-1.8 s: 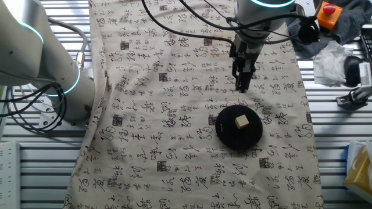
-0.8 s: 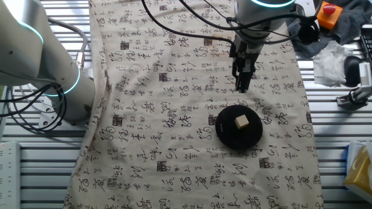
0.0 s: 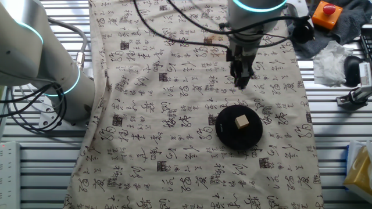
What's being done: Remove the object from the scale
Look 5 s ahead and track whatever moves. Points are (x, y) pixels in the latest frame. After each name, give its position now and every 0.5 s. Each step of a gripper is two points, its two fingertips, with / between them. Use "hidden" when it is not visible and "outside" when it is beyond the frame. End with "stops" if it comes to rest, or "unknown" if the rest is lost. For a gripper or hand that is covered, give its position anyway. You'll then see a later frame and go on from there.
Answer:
gripper: (233, 64)/(238, 85) (234, 72)/(237, 79) (235, 75)/(235, 75) (236, 74)/(236, 75) (238, 70)/(240, 77) (237, 66)/(244, 86) (238, 71)/(248, 94) (243, 80)/(255, 102) (244, 84)/(256, 106) (246, 88)/(258, 110) (246, 94)/(258, 116)

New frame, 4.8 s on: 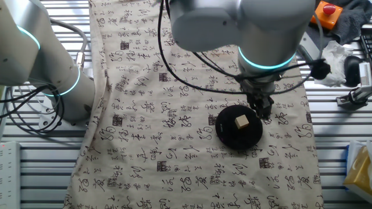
gripper: (246, 91)/(259, 113) (245, 96)/(258, 118) (245, 100)/(258, 122) (244, 102)/(256, 124) (245, 106)/(253, 123) (245, 106)/(253, 123) (243, 110)/(251, 127) stops

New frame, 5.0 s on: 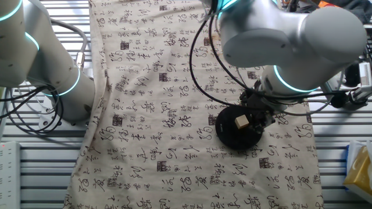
gripper: (243, 109)/(251, 126) (244, 109)/(251, 126) (244, 109)/(250, 126) (245, 112)/(249, 123) (244, 109)/(251, 126) (245, 109)/(252, 126) (244, 109)/(255, 131) (240, 111)/(250, 134) (235, 114)/(244, 133) (236, 116)/(242, 131) (240, 118)/(243, 126)

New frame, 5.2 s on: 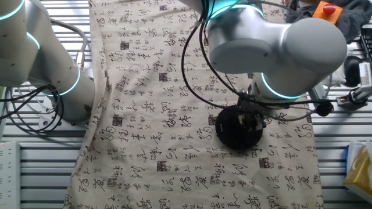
small wooden cube: (244, 120) (248, 105) (251, 92) (251, 78) (253, 67) (254, 63) (254, 62) (254, 62) (254, 61) (253, 59) (252, 56)
gripper: (241, 116)/(244, 124) (245, 102)/(247, 109) (247, 84)/(248, 91) (247, 70)/(249, 77) (249, 60)/(250, 66) (250, 57)/(251, 64) stops

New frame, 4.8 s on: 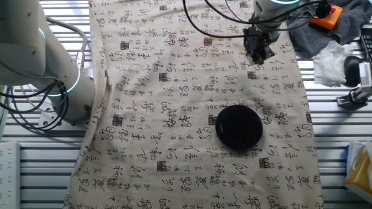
small wooden cube: (253, 59) (250, 53) (242, 38) (237, 31) (234, 29) (233, 29) (232, 31) (232, 35) (231, 37) stops
gripper: (248, 57)/(252, 63) (245, 50)/(249, 56) (238, 36)/(241, 42) (232, 28)/(234, 34) (230, 26)/(232, 32) (230, 26)/(232, 32) (229, 30)/(231, 36) (229, 33)/(231, 39) (229, 35)/(231, 41) stops

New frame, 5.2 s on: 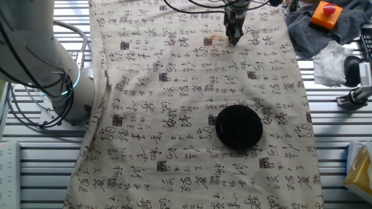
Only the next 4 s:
gripper: (229, 36)/(231, 43) (228, 31)/(232, 47) (228, 31)/(232, 47) (228, 31)/(232, 47) (228, 31)/(232, 47) (229, 32)/(233, 47) (231, 33)/(233, 41) (235, 42)/(235, 42) (239, 51)/(239, 51)

